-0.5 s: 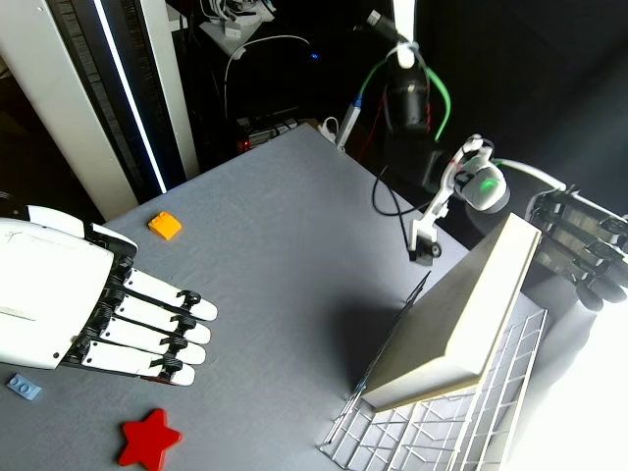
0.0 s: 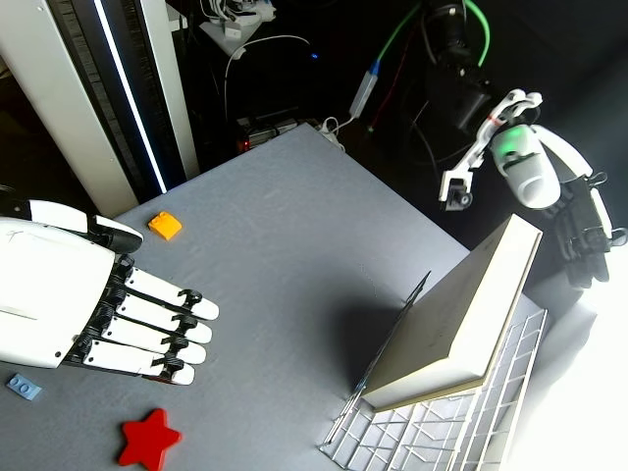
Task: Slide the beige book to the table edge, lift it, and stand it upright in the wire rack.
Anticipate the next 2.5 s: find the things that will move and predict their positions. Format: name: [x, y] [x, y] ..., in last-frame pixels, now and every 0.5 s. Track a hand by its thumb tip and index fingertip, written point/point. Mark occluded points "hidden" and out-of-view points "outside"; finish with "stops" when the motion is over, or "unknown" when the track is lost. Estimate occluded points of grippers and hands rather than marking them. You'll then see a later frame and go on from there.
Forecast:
left robot hand: [141, 240]/[218, 312] [141, 246]/[167, 315] [141, 255]/[145, 305] [120, 261]/[141, 307] [123, 261]/[146, 306] [126, 261]/[150, 304]
right robot hand: [543, 202]/[601, 278] [603, 183]/[584, 228] [624, 132]/[554, 167] [498, 126]/[507, 143] [439, 108]/[450, 125] [379, 90]/[392, 107]

